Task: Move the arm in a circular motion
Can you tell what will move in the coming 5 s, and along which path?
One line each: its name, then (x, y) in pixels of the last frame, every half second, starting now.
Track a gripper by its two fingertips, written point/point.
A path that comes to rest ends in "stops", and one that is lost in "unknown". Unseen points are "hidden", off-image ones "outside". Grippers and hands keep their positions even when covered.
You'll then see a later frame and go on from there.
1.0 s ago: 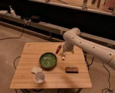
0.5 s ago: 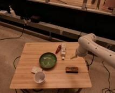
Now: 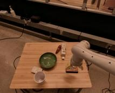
robot's right gripper: (80, 71)/(67, 70) (65, 71)/(51, 75) (63, 58)/(51, 62) (72, 55)/(60, 57) (81, 61)/(68, 61) (76, 72)/(62, 73) (62, 69)/(48, 73) (67, 57)/(55, 60) (71, 56)/(59, 57) (73, 58)/(61, 58) (73, 60)/(61, 58)

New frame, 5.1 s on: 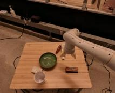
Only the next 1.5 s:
robot's right gripper: (75, 61)/(62, 59) (84, 68)/(70, 64) (77, 72)/(63, 71) (60, 67)/(46, 71)

